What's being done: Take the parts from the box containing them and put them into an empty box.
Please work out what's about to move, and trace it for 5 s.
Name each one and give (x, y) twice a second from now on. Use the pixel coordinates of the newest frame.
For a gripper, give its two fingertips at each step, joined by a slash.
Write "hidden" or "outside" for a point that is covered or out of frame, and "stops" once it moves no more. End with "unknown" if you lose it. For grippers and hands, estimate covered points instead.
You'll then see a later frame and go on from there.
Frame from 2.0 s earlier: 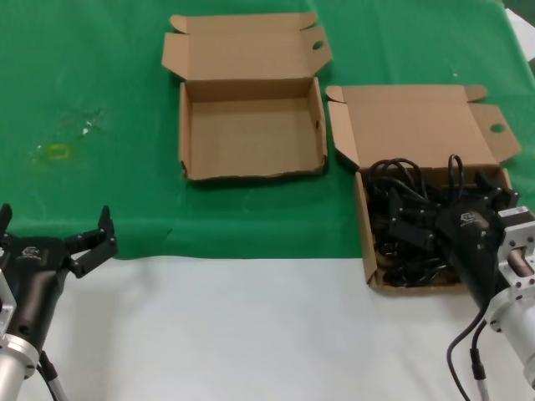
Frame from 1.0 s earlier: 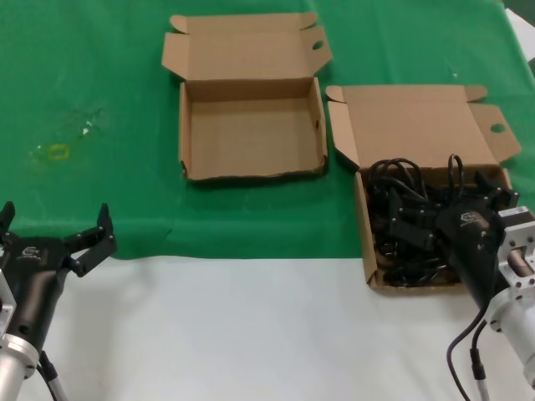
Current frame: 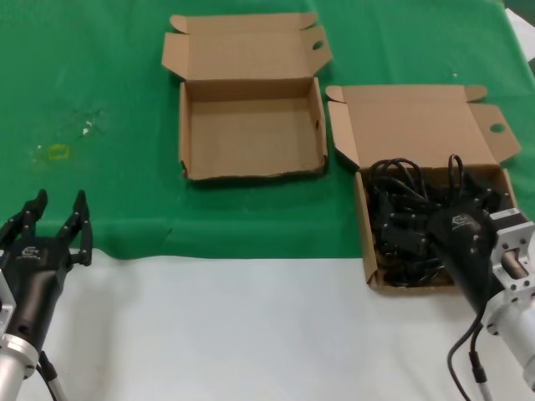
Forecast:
black coiled power cord: (430, 201) (430, 201) (430, 201) (430, 201) (430, 201) (430, 201) (430, 201) (430, 199) (430, 193) (432, 179) (443, 169)
robot's left gripper: (51, 184)/(93, 184) (66, 182)/(79, 182) stops
robot's right gripper: (397, 184)/(481, 167) (379, 196)/(453, 153) (398, 244)/(445, 180) (456, 256)/(483, 188) (464, 223)/(486, 155) (446, 217)/(467, 149) (436, 209)/(457, 146) (440, 204)/(456, 152) (441, 191)/(450, 164) (442, 174)/(448, 158) (450, 162)/(454, 153)

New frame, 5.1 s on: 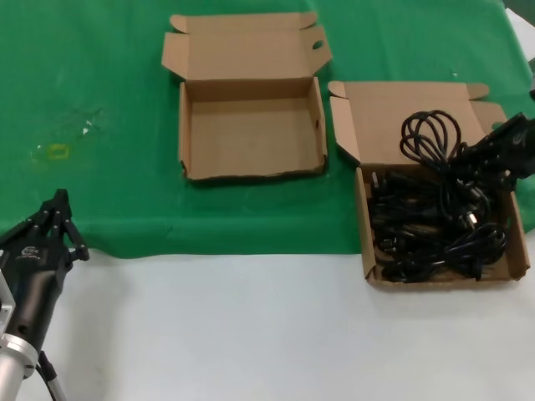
black coiled power cord: (446, 168) (441, 133) (391, 129) (355, 119) (321, 107) (281, 104) (265, 107) (267, 105) (262, 112) (255, 122) (254, 129)
robot's right gripper: (453, 159)/(456, 150) (447, 125)/(450, 117) (395, 119)/(396, 110) (367, 115)/(365, 106) (328, 104)/(324, 95) (291, 101)/(286, 93) (274, 111)/(268, 104) (281, 105)/(275, 99) (268, 104)/(262, 99) (270, 109)/(259, 99) (279, 111)/(257, 86)

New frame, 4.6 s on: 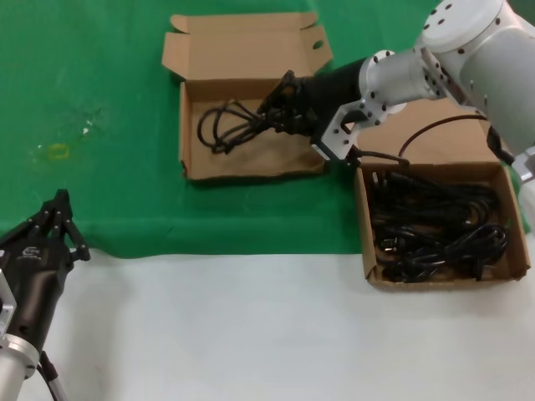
black coiled power cord: (253, 124) (255, 130) (256, 135) stops
robot's left gripper: (70, 182)/(76, 182) (70, 182)/(76, 182) (69, 182)/(76, 182) (60, 182)/(85, 183) (45, 185)/(97, 186) (26, 192)/(111, 192) (20, 194)/(115, 195) stops
robot's right gripper: (272, 110)/(259, 97) (280, 107)/(255, 79) (286, 107)/(249, 56) (281, 124)/(251, 54) (278, 143)/(280, 66) (298, 156)/(334, 87) (339, 167)/(403, 118) (397, 178)/(480, 154) (417, 180)/(504, 165) stops

